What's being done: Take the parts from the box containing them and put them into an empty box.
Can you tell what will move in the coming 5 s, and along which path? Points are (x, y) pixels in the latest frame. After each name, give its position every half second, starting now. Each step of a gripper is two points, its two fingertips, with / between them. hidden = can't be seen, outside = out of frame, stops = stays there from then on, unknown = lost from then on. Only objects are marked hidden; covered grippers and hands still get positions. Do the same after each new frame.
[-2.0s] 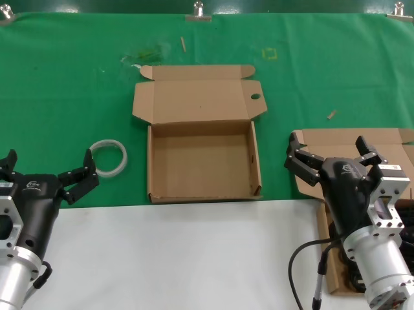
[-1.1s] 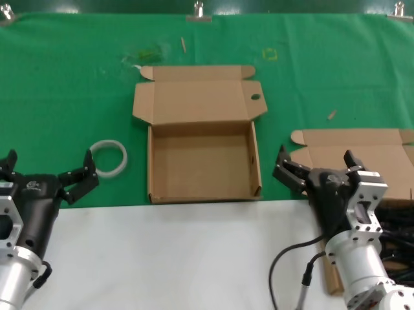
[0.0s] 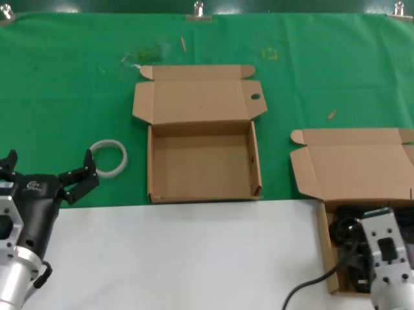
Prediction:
bundled black power cord: (390, 231) (390, 231) (390, 231) (390, 231) (390, 231) (390, 231) (389, 231) (391, 220) (396, 201) (388, 179) (329, 149)
robot's right gripper: (353, 234)/outside (378, 253)/outside (373, 252)/outside (372, 252)/outside (372, 253)/outside (378, 250)/outside (394, 251)/outside (397, 237)/(410, 230) (407, 221)/(413, 218) (408, 201)/(413, 198) (332, 160)/(336, 158)

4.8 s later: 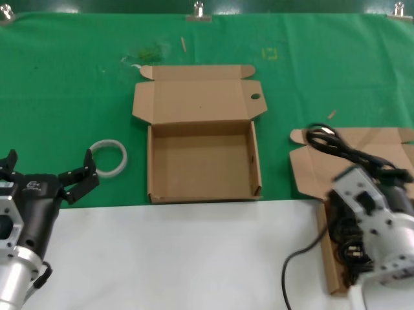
bundled black power cord: (357, 153) (286, 142) (234, 140) (213, 140) (212, 145) (217, 154) (221, 163) stops
robot's right gripper: (366, 173)/(370, 170) (293, 154)/(296, 151) (247, 152)/(250, 149) (229, 156)/(232, 153) (227, 156)/(229, 153) (223, 160)/(233, 149) (219, 167)/(239, 144) (221, 163)/(262, 131) (235, 148)/(292, 122) (254, 135)/(318, 121) (274, 129)/(340, 125)

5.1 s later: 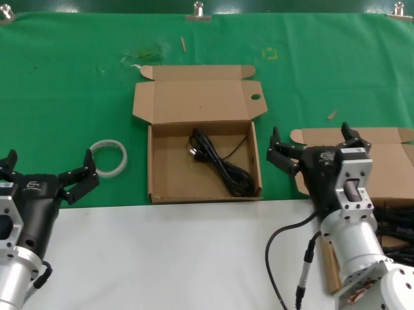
robot's right gripper: (278, 129)/(344, 126) (295, 134)/(360, 137) stops

